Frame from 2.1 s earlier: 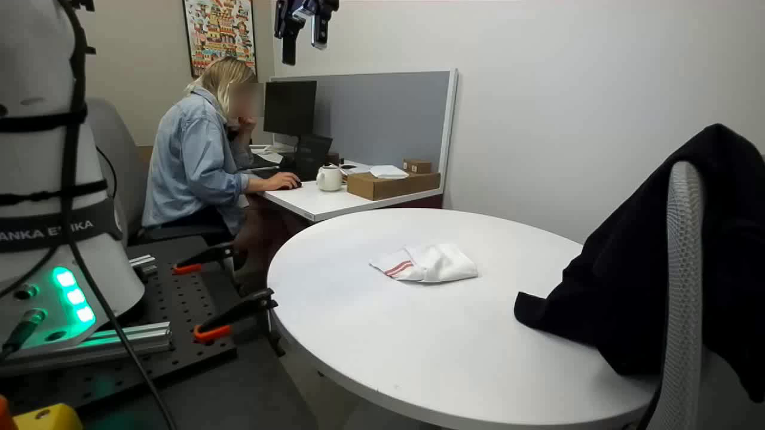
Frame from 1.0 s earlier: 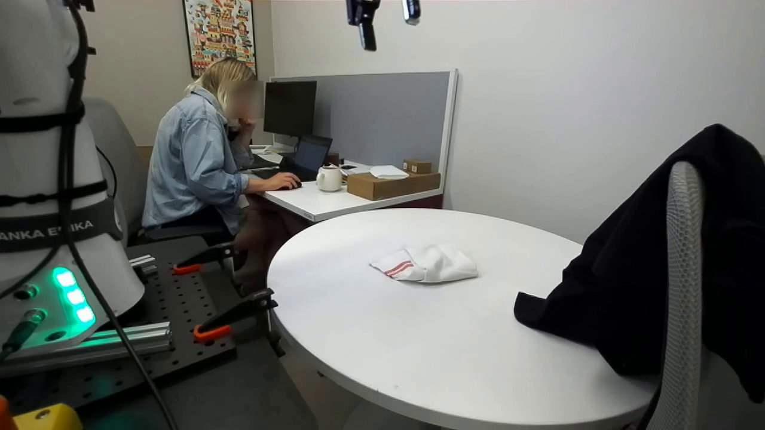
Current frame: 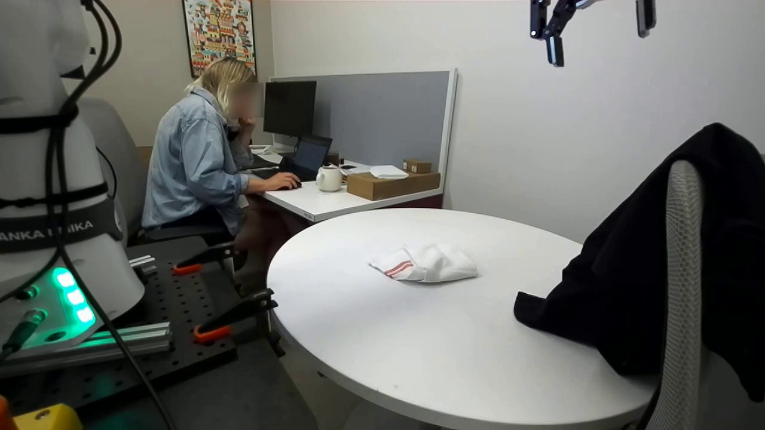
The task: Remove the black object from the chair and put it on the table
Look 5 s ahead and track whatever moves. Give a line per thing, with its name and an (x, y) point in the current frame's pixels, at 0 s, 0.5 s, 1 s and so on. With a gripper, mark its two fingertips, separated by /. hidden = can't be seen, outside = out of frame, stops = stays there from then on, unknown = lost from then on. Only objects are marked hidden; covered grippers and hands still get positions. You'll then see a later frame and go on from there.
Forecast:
black garment with white print: (667, 263) (667, 263) (667, 263) (667, 262) (667, 258) (667, 213) (623, 133) (544, 105) (521, 119) (553, 127) (570, 135)
gripper: (647, 35)/(566, 66) (737, 66)/(630, 92) outside/(667, 137) (741, 155)/(681, 158) (702, 155)/(683, 155) (691, 49)/(686, 50) outside outside outside outside outside

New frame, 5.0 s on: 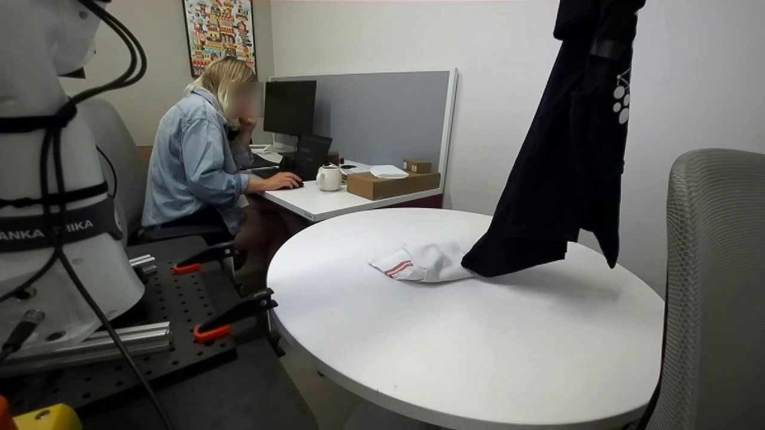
black garment with white print: (570, 135) (568, 163) (567, 191) (564, 209) (566, 218) (564, 217) (563, 200) (562, 215) (560, 228) stops
gripper: outside outside (601, 54)/(598, 55) (589, 84)/(587, 84) (586, 99)/(584, 99) (583, 95)/(581, 96) (590, 66)/(587, 67) (587, 99)/(584, 100) (573, 120)/(570, 120) (580, 122)/(578, 122) (580, 123)/(578, 123)

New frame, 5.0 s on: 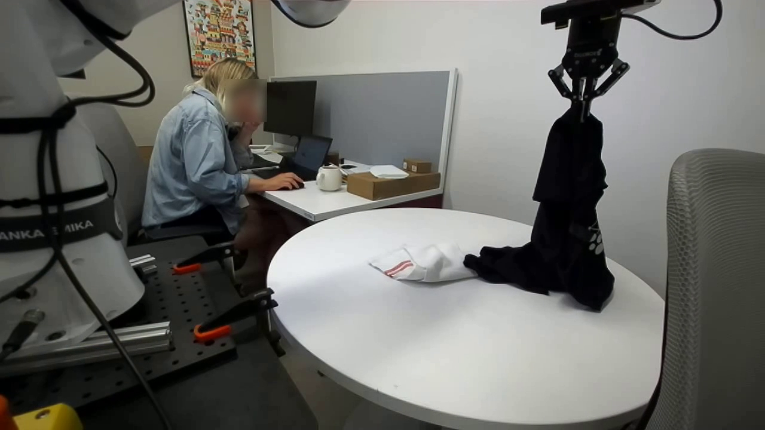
black garment with white print: (561, 232) (566, 246) (571, 258) (571, 260) (571, 263) (573, 264) (580, 282) stops
gripper: (580, 123)/(578, 123) (600, 156)/(597, 156) (604, 191)/(601, 191) (592, 211)/(581, 210) (606, 211)/(567, 206) (611, 201)/(561, 195) (612, 164)/(564, 159) (580, 123)/(537, 119) (542, 94)/(501, 93) (520, 84)/(483, 84) (522, 83)/(485, 84)

